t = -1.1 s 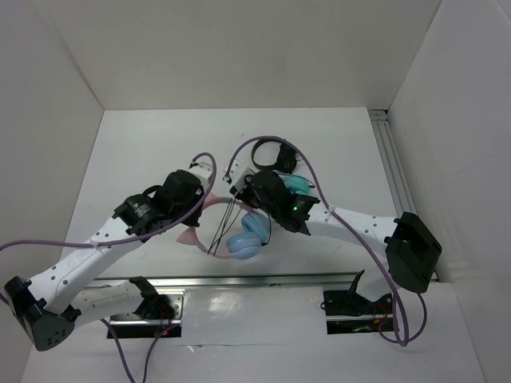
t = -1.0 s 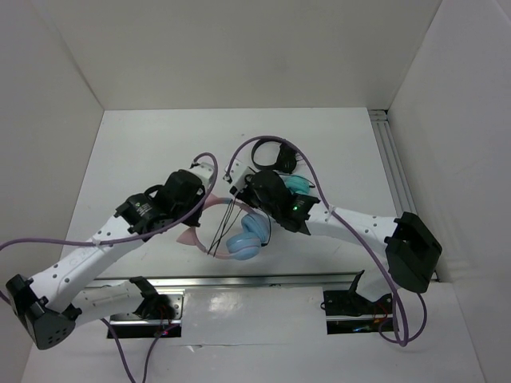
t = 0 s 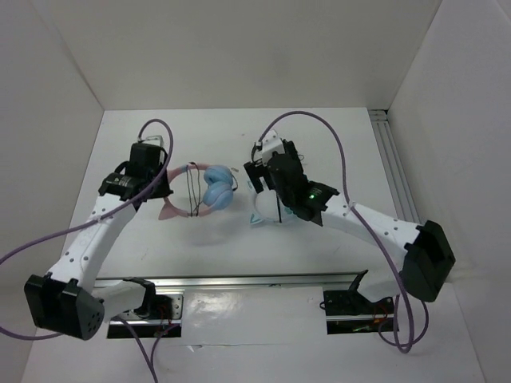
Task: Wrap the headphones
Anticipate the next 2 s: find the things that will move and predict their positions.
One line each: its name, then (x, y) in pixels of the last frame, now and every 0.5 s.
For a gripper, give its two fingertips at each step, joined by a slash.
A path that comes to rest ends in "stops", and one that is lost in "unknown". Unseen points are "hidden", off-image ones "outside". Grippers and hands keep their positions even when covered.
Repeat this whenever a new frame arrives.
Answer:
pink and blue cat-ear headphones: (199, 191) (169, 154) (159, 145) stops
robot's left gripper: (164, 189)/(167, 189) (133, 163)/(135, 162) (136, 161)/(146, 154) (99, 134)/(120, 113) (131, 211)/(154, 204)
robot's right gripper: (257, 172)/(283, 159) (252, 198)/(278, 184) (247, 228)/(269, 214) (247, 207)/(273, 195) (290, 191)/(320, 181)

